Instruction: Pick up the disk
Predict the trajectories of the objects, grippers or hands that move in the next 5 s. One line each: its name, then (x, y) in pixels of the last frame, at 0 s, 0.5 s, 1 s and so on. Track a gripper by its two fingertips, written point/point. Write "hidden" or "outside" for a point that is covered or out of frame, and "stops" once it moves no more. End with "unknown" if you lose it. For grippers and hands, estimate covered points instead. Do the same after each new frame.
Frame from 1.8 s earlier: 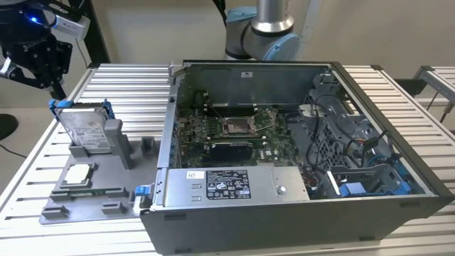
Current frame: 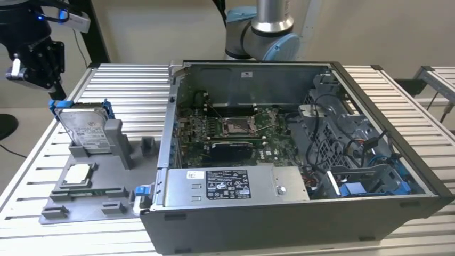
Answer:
gripper: (61, 99)/(61, 99) (61, 100)/(61, 100) (65, 81)/(49, 109) (65, 81)/(49, 109) (65, 81)/(50, 110) (67, 84)/(51, 112) (69, 88)/(54, 116) (71, 91)/(57, 119) (73, 94)/(59, 122) (75, 96)/(62, 124) (77, 99)/(64, 127)

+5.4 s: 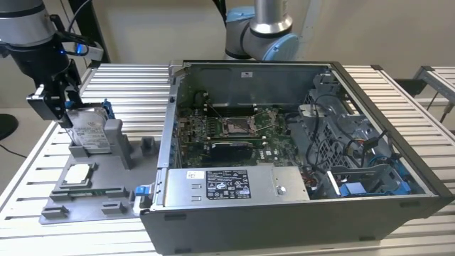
gripper: (78, 101)/(66, 130) (80, 104)/(68, 133) (81, 107)/(70, 135) (82, 108)/(71, 136) stops

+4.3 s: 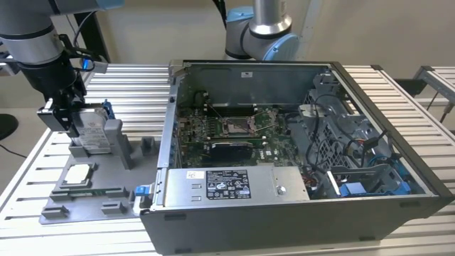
gripper: (84, 111)/(73, 139) (83, 110)/(72, 138) (83, 110)/(72, 138) (80, 127)/(80, 127) stops

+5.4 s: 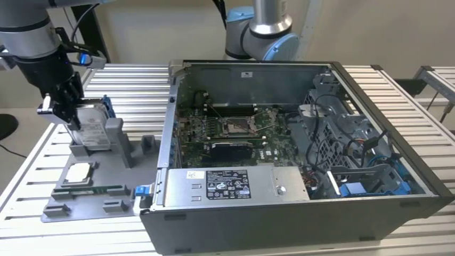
hard disk in blue caddy: (90, 124) (88, 119) (86, 114) (83, 107) (80, 99) (76, 90) (72, 80) (67, 70) (62, 58) (56, 47) (53, 40)
gripper: (78, 125)/(78, 125) (76, 120)/(76, 120) (72, 114)/(72, 114) (68, 106)/(68, 106) (64, 97)/(64, 97) (59, 88)/(59, 88) (53, 77)/(53, 77) (47, 67)/(47, 67) (41, 55)/(41, 55) (34, 42)/(34, 42) (29, 33)/(29, 33)

